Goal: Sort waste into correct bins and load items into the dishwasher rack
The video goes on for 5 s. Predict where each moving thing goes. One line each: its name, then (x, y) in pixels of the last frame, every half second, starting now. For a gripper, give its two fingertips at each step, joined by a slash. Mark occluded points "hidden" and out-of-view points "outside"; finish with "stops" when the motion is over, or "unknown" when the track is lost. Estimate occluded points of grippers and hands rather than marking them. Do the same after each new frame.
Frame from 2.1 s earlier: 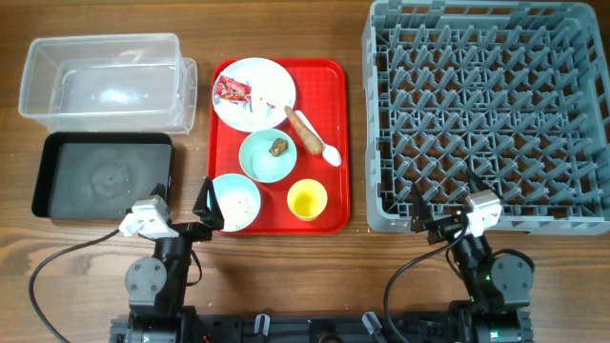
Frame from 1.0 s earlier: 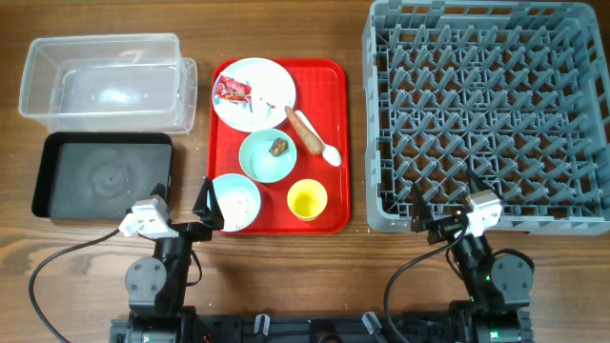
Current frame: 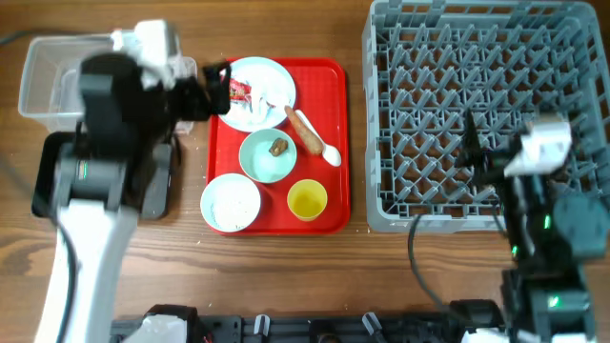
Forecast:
red candy wrapper: (233, 90) (233, 90) hidden hidden (122, 85) (120, 83) stops
crumpled white napkin: (262, 99) (262, 99) (257, 96) (252, 94) (181, 86) (134, 90) (132, 102) stops
green bowl: (268, 155) (268, 155) (268, 155) (268, 155) (268, 155) (268, 155) (268, 155) (268, 155) (265, 149) (230, 129) (139, 148)
brown food scrap: (278, 147) (278, 147) (278, 147) (278, 147) (278, 147) (278, 147) (278, 147) (278, 147) hidden hidden (124, 164)
robot's left gripper: (176, 65)/(230, 64) (224, 67)/(270, 64) (225, 97)/(262, 76) (251, 103)/(251, 103) (108, 57)/(111, 51) (116, 74)/(158, 52) (239, 120)/(278, 117) (287, 148)/(320, 144) (291, 163)/(297, 163) (250, 116)/(250, 116) (129, 134)/(129, 134)
robot's right gripper: (468, 106)/(539, 98) (396, 108)/(439, 101) (387, 112)/(425, 109) stops

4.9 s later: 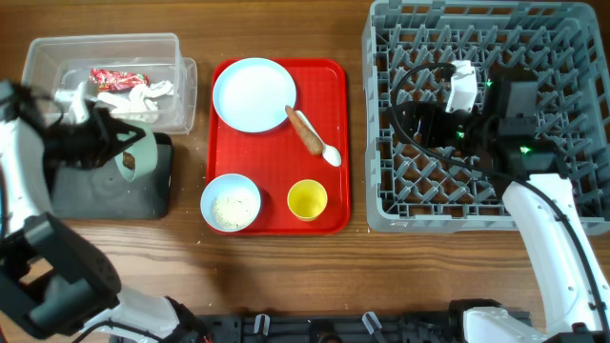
green bowl: (137, 152) (145, 132) (208, 138) hidden hidden hidden (254, 150) stops
brown food scrap: (129, 161) (106, 176) (96, 182) stops
light blue bowl: (231, 202) (231, 202) (231, 202) (230, 204) (228, 207) (227, 210) (202, 164) (128, 155) (145, 138) (138, 136) (159, 153)
white rice: (234, 208) (234, 208) (234, 208) (233, 210) (232, 213) (230, 217) (203, 172) (121, 174) (140, 180) stops
carrot: (304, 131) (304, 131) (304, 131) (304, 132) (303, 133) (302, 135) (299, 134) (293, 136) stops
robot's left gripper: (145, 132)/(145, 132) (82, 120)/(82, 120) (255, 134)/(255, 134) (251, 156)/(283, 160) (259, 196)/(279, 194) (257, 207)/(257, 207) (213, 144)/(214, 144) (131, 146)/(131, 146) (125, 122)/(125, 122) (115, 124)/(115, 124) (158, 134)/(158, 134)

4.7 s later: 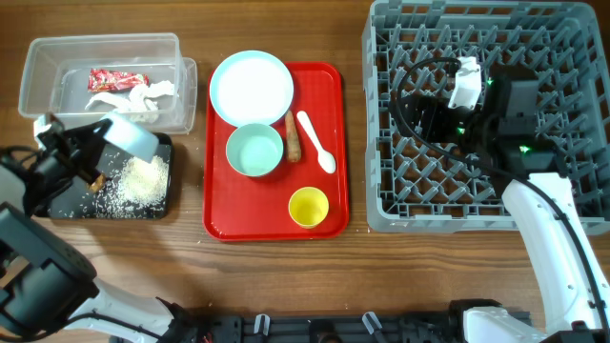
light blue bowl: (130, 136) (185, 168) (240, 200) (248, 204) stops
yellow cup: (309, 207) (310, 207) (311, 207) (310, 208) (315, 175) (314, 100) (318, 83) (342, 77) (395, 99) (441, 145) (437, 189)
robot's left gripper: (112, 123)/(112, 123) (225, 183)/(226, 183) (258, 207)/(284, 207) (277, 172)/(305, 175) (302, 197)/(302, 197) (284, 71)/(284, 71) (306, 96)/(306, 96) (308, 102)/(308, 94) (304, 96)/(310, 89) (230, 126)/(253, 117) (215, 126)/(242, 117)
robot's right gripper: (391, 105)/(429, 107) (393, 102)/(433, 105) (394, 102)/(433, 105) (394, 102)/(433, 105) (394, 102)/(433, 105) (363, 84)/(384, 61) (334, 111)/(335, 71) (333, 106)/(333, 80) (397, 75)/(414, 77) (444, 160)/(474, 170) (426, 179)/(460, 186)

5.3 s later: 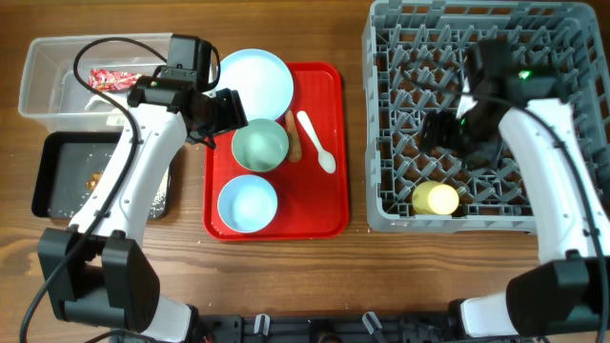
green bowl: (260, 145) (260, 145) (258, 145) (271, 116) (317, 57) (351, 58) (385, 58) (394, 60) stops
light blue bowl: (248, 204) (248, 204) (248, 204) (248, 204) (248, 204) (248, 204) (248, 204) (248, 203) (257, 186) (328, 90) (397, 75)
robot's left gripper: (213, 127)/(243, 117) (120, 126)/(150, 101) (96, 148)/(125, 117) (94, 151)/(127, 116) stops
robot's right gripper: (423, 147)/(467, 159) (273, 117)/(297, 116) (275, 136)/(292, 135) (281, 140)/(281, 140) outside outside (379, 38)/(408, 7) (261, 116)/(301, 99) (271, 191)/(273, 190) (415, 64)/(415, 64) (475, 87)/(475, 87)

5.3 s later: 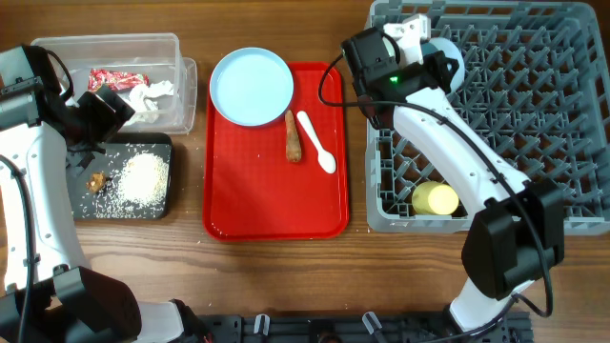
light blue bowl: (443, 65) (432, 93) (417, 112) (403, 131) stops
light blue plate: (252, 87) (252, 87) (252, 87) (252, 87) (252, 87) (251, 78) hidden hidden hidden (451, 62) (452, 60)
robot's left gripper: (93, 153)/(129, 115) (93, 153)/(129, 115) (93, 153)/(129, 115) (93, 153)/(129, 115) (93, 153)/(129, 115) (93, 153)/(129, 115) (93, 153)/(129, 115) (93, 153)/(129, 115) (93, 153)/(129, 115) (124, 126)/(159, 94) (281, 136)/(312, 139)
robot's right gripper: (456, 64)/(456, 64) (435, 86)/(437, 85) (344, 113)/(380, 85) (261, 73)/(293, 70) (288, 88)/(295, 89) (292, 92)/(292, 92) (418, 14)/(418, 14) (509, 20)/(510, 20) (446, 41)/(486, 24) (430, 16)/(496, 3) (411, 41)/(472, 27)

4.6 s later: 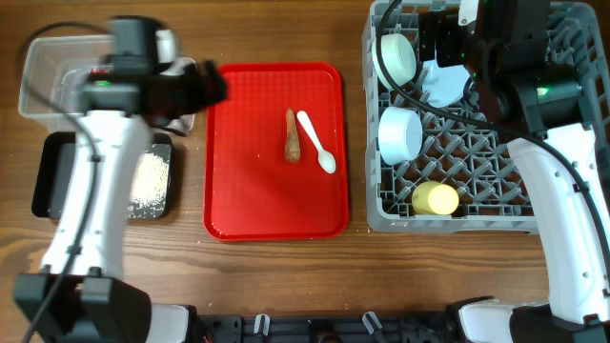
carrot: (293, 136) (293, 136) (250, 132) (156, 181) (116, 208) (115, 213) stops
white plastic spoon: (317, 143) (317, 143) (317, 143) (317, 143) (317, 143) (317, 136) (317, 124) (317, 113) hidden hidden (461, 133)
robot's left gripper: (180, 103)/(223, 84) (285, 137)/(307, 138) (246, 134)/(250, 133) (98, 191)/(99, 187) (118, 228)/(127, 186) (115, 164)/(146, 127) (130, 166)/(162, 131) stops
robot's right gripper: (429, 18)/(495, 5) (406, 42)/(465, 28) (402, 42)/(461, 28) (389, 41)/(444, 26) (297, 94)/(338, 68) (314, 164)/(336, 151) (322, 158)/(336, 151) (331, 156)/(332, 156) (497, 68)/(499, 70) (463, 118)/(465, 137) (392, 78)/(426, 103)

